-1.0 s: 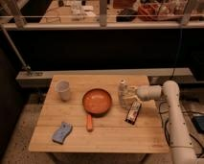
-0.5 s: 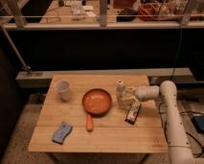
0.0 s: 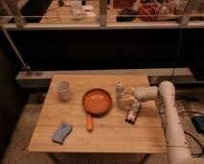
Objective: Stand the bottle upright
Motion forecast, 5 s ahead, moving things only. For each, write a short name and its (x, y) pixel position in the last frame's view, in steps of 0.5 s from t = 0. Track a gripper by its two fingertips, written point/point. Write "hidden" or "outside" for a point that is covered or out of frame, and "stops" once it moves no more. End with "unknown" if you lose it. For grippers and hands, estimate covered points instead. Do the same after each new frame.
robot's right gripper: (123, 98)/(123, 99) (123, 99)/(123, 100) (124, 99)/(124, 100) (124, 98)/(123, 102) (124, 97)/(123, 103) (125, 97)/(124, 103) (125, 97)/(124, 103) (125, 96)/(124, 105) (125, 95)/(124, 106) stops

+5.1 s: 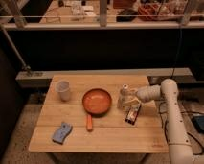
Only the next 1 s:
robot's right gripper: (127, 95)/(126, 106) (130, 94)/(129, 105) (134, 92)/(132, 105)

